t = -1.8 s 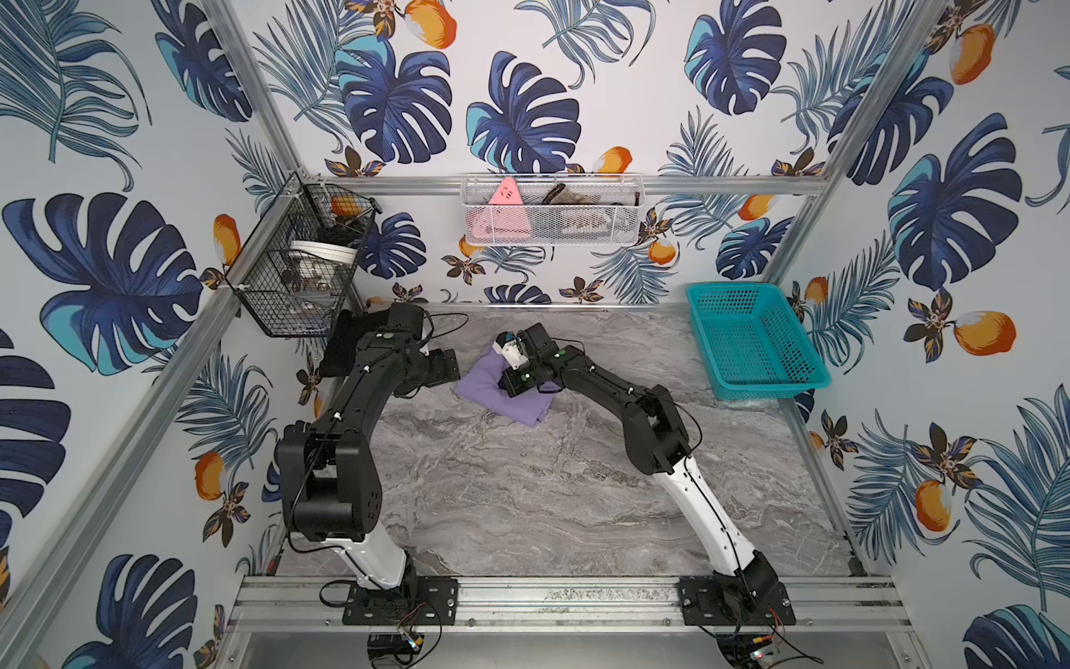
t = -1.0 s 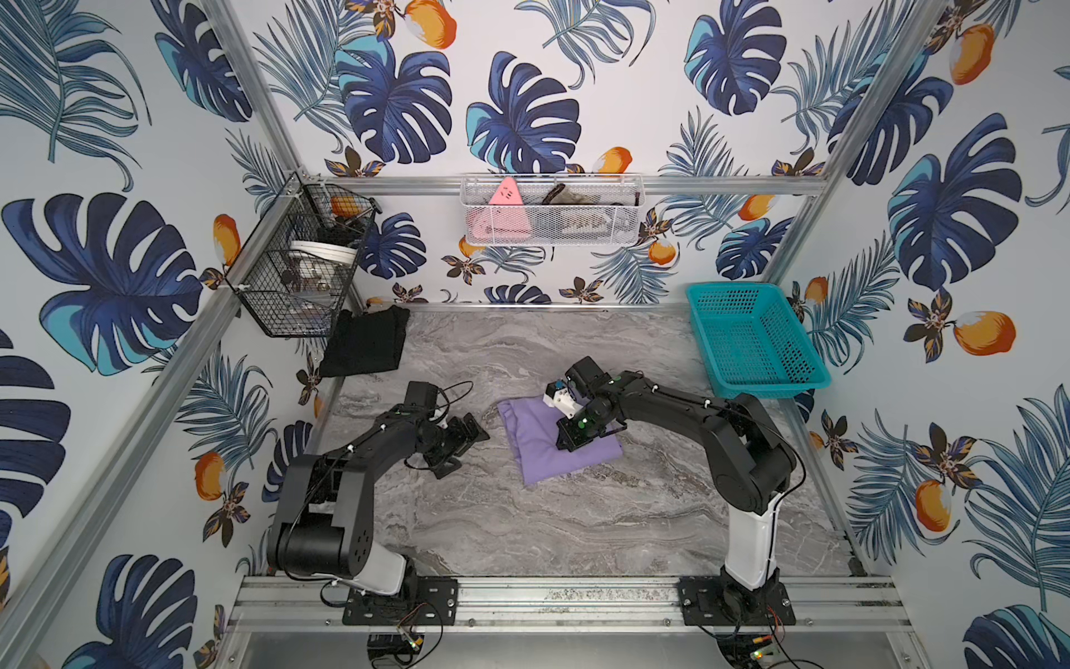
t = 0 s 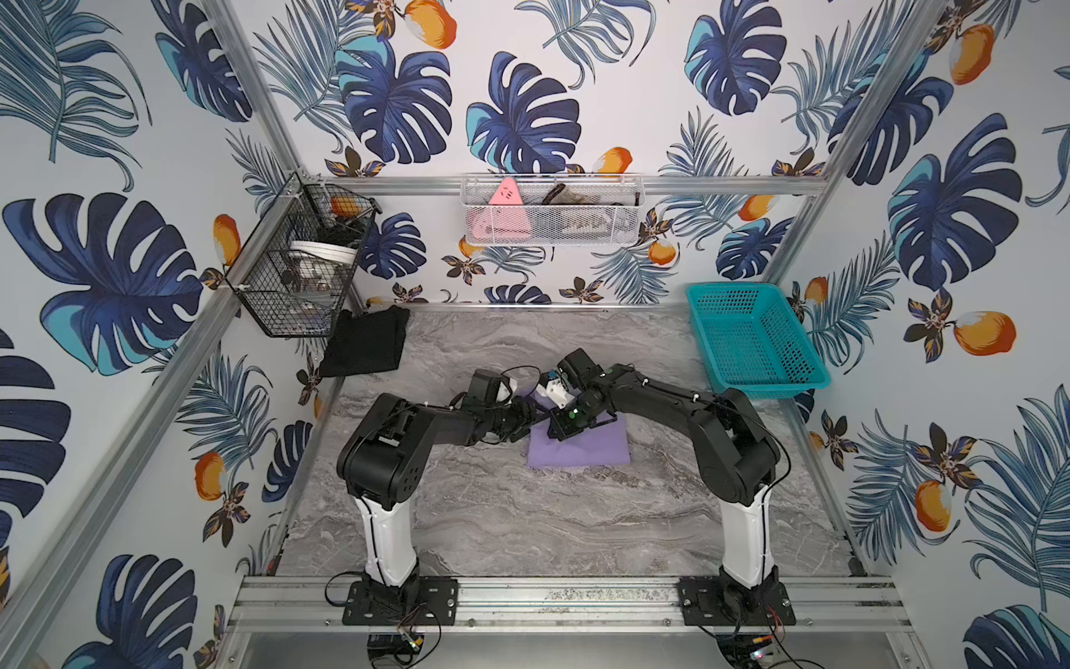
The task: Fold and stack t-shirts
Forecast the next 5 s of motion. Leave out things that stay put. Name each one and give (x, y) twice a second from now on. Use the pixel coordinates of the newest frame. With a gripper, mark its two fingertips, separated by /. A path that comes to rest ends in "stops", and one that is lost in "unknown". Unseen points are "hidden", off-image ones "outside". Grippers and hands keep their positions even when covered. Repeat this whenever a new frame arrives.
folded purple t-shirt: (577, 432) (558, 425) (522, 375) (463, 353) (426, 345) (394, 338) (377, 337) (367, 340) stops
robot's left gripper: (534, 432)/(548, 420) (521, 418)/(524, 416) (506, 350)/(509, 350) (448, 323)/(452, 324) (401, 312)/(404, 313) (354, 308)/(357, 309) (338, 324)/(341, 326) (321, 332)/(324, 333) (345, 306)/(379, 324) (497, 372)/(532, 389) (541, 419)/(577, 437)
robot's right gripper: (550, 435)/(550, 435) (601, 376)/(602, 376) (641, 385)/(641, 385) (647, 385)/(648, 385) (653, 389)/(654, 389) (649, 386)/(649, 386) (645, 383)/(645, 383) (643, 383)/(644, 384) (634, 386)/(663, 397) (660, 377)/(697, 388) (690, 390)/(733, 402)

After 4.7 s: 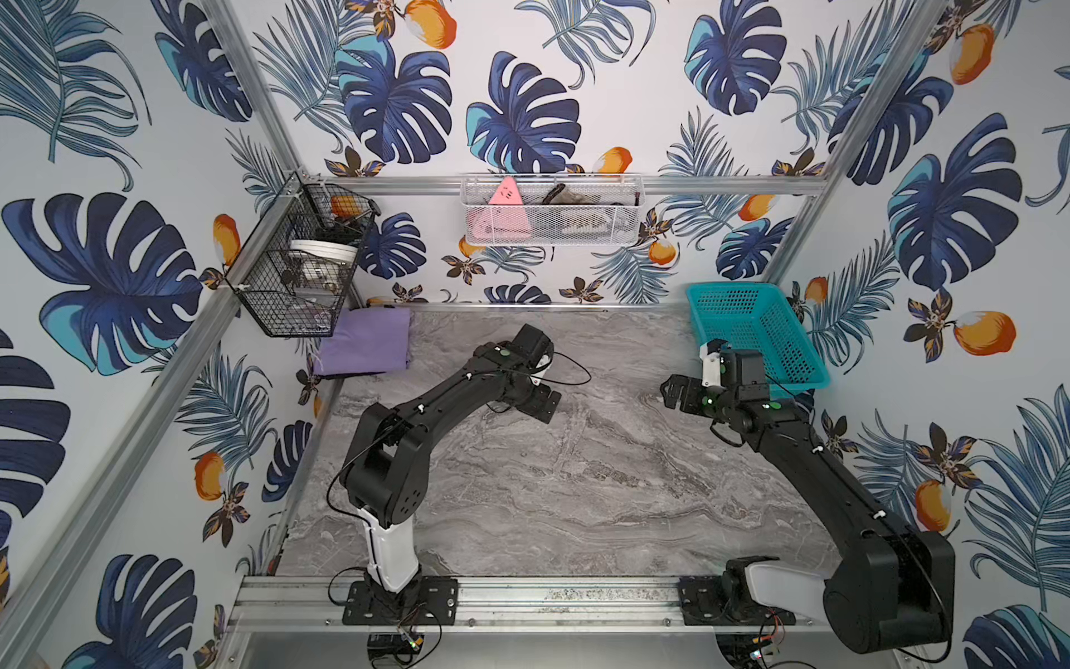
robot's left gripper: (516, 398)/(552, 414) (545, 417)/(580, 435) (504, 390)/(541, 408) (431, 386)/(469, 391) (441, 397)/(478, 404) (441, 389)/(476, 393) (443, 379)/(473, 381) (457, 378)/(488, 382) (437, 337)/(473, 343) (397, 349)/(439, 346) (418, 394)/(456, 393)
robot's right gripper: (663, 387)/(701, 395) (707, 386)/(754, 399) (704, 401)/(750, 412) (671, 402)/(710, 405) (664, 418)/(702, 416) (676, 396)/(714, 400) stops

